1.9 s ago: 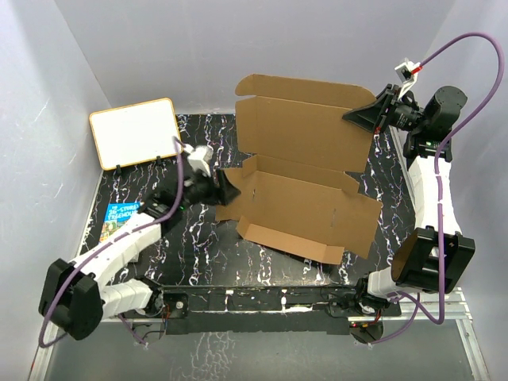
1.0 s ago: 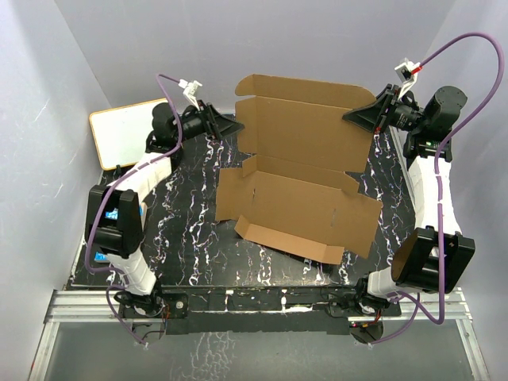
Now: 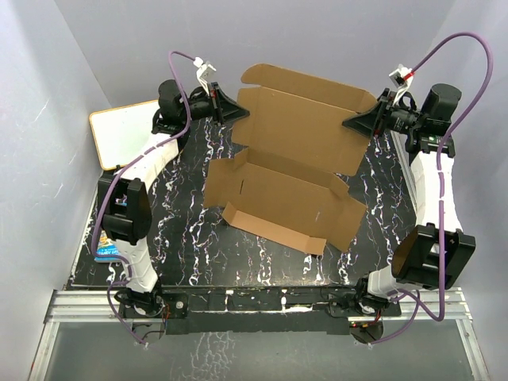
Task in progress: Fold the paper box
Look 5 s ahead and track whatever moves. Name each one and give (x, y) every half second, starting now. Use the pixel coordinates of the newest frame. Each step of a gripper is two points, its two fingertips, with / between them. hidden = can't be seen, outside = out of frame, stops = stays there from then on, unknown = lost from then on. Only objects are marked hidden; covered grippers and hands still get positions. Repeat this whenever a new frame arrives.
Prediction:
brown cardboard box: (291, 161) (294, 153) (296, 146) (297, 140) (298, 140) (299, 142) (298, 147) (296, 156) (294, 147) (301, 120) (300, 119)
robot's left gripper: (250, 112)/(250, 112) (242, 107)/(245, 110) (190, 148)/(203, 147) (205, 167)/(218, 169) (218, 160)/(219, 161) (221, 165)/(221, 165) (208, 171)/(223, 176) (214, 168)/(228, 172) (209, 154)/(224, 156) (224, 144)/(234, 138) (265, 147)/(274, 134)
robot's right gripper: (343, 120)/(345, 117) (343, 118)/(344, 117) (347, 104)/(347, 103) (347, 103)/(347, 102) (346, 104)/(347, 103) (346, 106)/(347, 104) (346, 108)/(346, 107) (341, 123)/(342, 121) (343, 108)/(344, 107) (350, 86)/(351, 86) (345, 103)/(345, 104)

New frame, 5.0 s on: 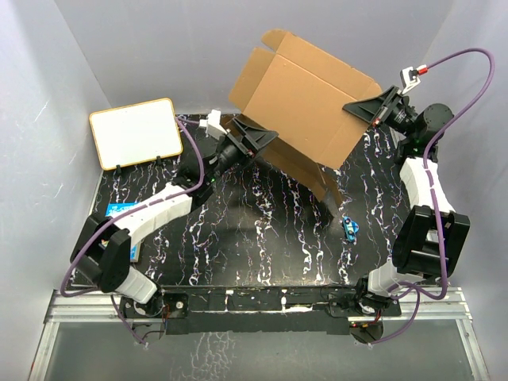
brown cardboard box: (300, 120) (301, 118) (307, 103) (307, 109) (306, 117) (305, 119) (301, 124) (299, 124) (296, 122) (300, 128) (306, 134)
robot's left gripper: (267, 145)/(276, 132) (282, 137)/(288, 128) (287, 119)/(287, 119) (285, 131)/(287, 126) (303, 153)/(307, 146) (307, 152)/(308, 148) (267, 149)/(271, 140) (270, 143)/(270, 140) (253, 145)/(257, 140) (187, 151)/(208, 157) (190, 170)/(208, 169)
robot's right gripper: (345, 104)/(345, 105) (346, 104)/(346, 105) (350, 105)/(349, 106) (347, 114)/(347, 114) (345, 116)/(345, 117) (346, 118)/(345, 119) (342, 121)/(342, 122) (343, 117)/(343, 117) (348, 99)/(348, 98) (349, 102)/(349, 101) (347, 110)/(348, 109)

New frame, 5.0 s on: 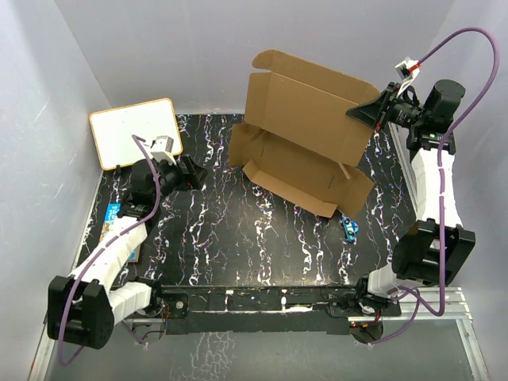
brown cardboard box: (306, 134) (306, 137) (299, 140) (298, 140) (297, 141) (296, 141) (295, 142) (294, 144) (295, 144) (296, 141) (296, 140)
robot's left gripper: (190, 170)/(208, 169) (195, 164)/(212, 163) (192, 152)/(200, 150) (215, 148)/(222, 148) (228, 153)/(234, 155) (236, 153)/(242, 157) (236, 163)/(243, 169) (234, 158)/(246, 167) (235, 158)/(247, 169) (228, 159)/(240, 167) (231, 154)/(240, 165)
robot's right gripper: (347, 110)/(348, 109) (345, 115)/(346, 114) (340, 118)/(340, 117) (338, 118)/(338, 117) (336, 123)/(336, 122) (334, 123)/(335, 122) (331, 123)/(331, 122) (331, 125)/(332, 124) (332, 125)/(332, 124) (333, 121)/(334, 120) (333, 121)/(334, 120)

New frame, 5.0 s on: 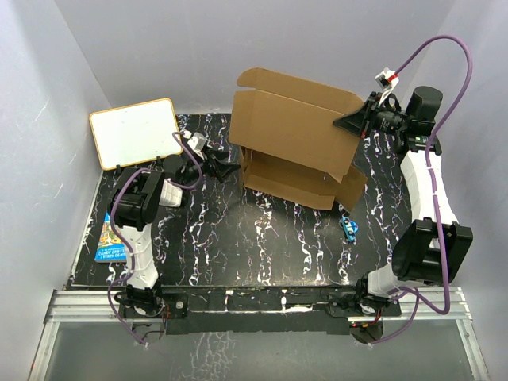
brown cardboard box: (296, 140) (297, 138) (297, 135) (297, 132) (297, 129) (297, 127) (296, 126) (295, 127) (286, 174) (283, 201) (281, 205)
robot's left gripper: (230, 154)/(240, 165) (237, 153)/(248, 164) (238, 148)/(250, 157) (240, 144)/(252, 154) (245, 143)/(254, 152) (251, 142)/(257, 147) (253, 142)/(256, 144) (244, 151)/(245, 152) (224, 191)/(226, 191) (226, 219)/(228, 220) (227, 223)/(231, 224)
robot's right gripper: (333, 121)/(334, 120) (333, 121)/(333, 120) (331, 121)/(332, 120) (330, 121)/(331, 120) (330, 119)/(330, 119) (330, 119)/(330, 119) (329, 119)/(330, 119) (334, 108)/(334, 108) (329, 135)/(329, 135) (317, 166)/(318, 166) (317, 167)/(318, 166)

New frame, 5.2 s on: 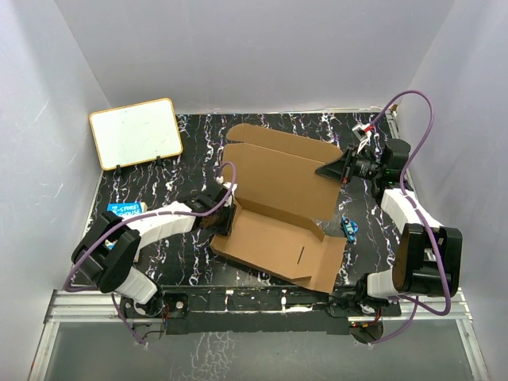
brown cardboard box: (279, 206) (279, 206) (279, 206) (279, 206) (277, 207) (277, 202) (273, 196) (270, 194) (266, 198) (266, 198) (266, 192)
robot's left gripper: (223, 230)/(229, 232) (219, 229)/(223, 230) (217, 223)/(228, 226) (222, 224)/(222, 224) (211, 200)/(233, 200) (202, 161)/(215, 158) (218, 153)/(224, 156) (216, 155)/(216, 155) (213, 167)/(214, 167) stops
robot's right gripper: (316, 169)/(316, 168) (315, 170)/(316, 170) (315, 171)/(315, 170) (315, 171)/(315, 171) (314, 174)/(315, 174) (311, 166)/(312, 165) (300, 155)/(300, 154) (297, 151)/(300, 144) (311, 194)/(321, 177) (322, 187)/(324, 186) (320, 190)/(321, 189)

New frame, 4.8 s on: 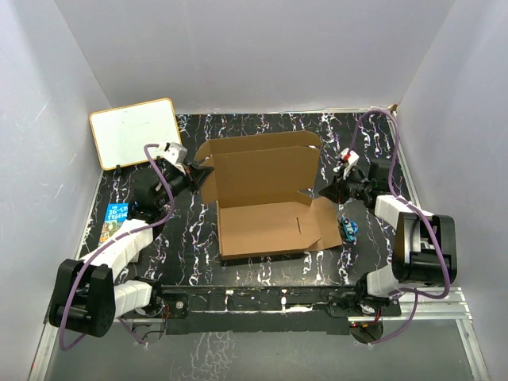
brown cardboard box: (267, 198) (266, 181) (269, 187) stops
robot's left gripper: (213, 167)/(213, 167) (207, 158)/(207, 158) (211, 167)/(211, 167) (211, 169)/(212, 170) (211, 169)/(212, 169) (211, 167)/(211, 167) (210, 166)/(210, 166) (213, 167)/(213, 167) (216, 169)/(216, 169) (215, 168)/(215, 169) (215, 163)/(215, 163)
robot's right gripper: (319, 191)/(321, 190) (338, 174)/(345, 167) (330, 179)/(336, 171) (323, 184)/(326, 172) (314, 190)/(315, 178) (311, 201)/(310, 188) (303, 205)/(302, 190) (296, 206)/(295, 190) (294, 206)/(293, 190) (316, 199)/(317, 183) (325, 181)/(329, 169)

